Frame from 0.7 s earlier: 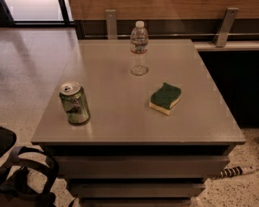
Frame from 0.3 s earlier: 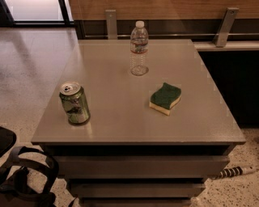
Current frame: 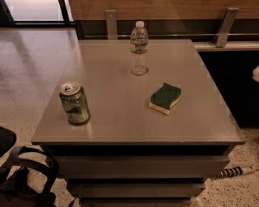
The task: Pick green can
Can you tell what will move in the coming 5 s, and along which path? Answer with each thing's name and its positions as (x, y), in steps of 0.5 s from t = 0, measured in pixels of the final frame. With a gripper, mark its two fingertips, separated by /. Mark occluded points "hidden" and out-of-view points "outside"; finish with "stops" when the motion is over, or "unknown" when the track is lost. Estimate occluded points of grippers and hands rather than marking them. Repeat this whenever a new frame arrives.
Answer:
robot gripper: (254, 76)/(257, 14) (201, 97)/(217, 30) (171, 108)/(189, 42) (150, 112)/(167, 51) (123, 114)/(140, 55) (107, 116)/(123, 62) (92, 120)/(108, 67) (81, 125)/(95, 71) (75, 122)/(87, 77) (70, 114)/(79, 85) (70, 109)/(77, 87)

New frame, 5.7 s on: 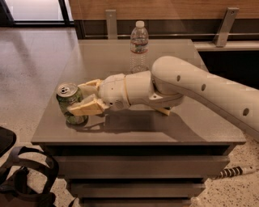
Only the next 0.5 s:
green soda can: (72, 104) (76, 87)
robot gripper: (68, 109)/(75, 88) (73, 92)/(80, 70)

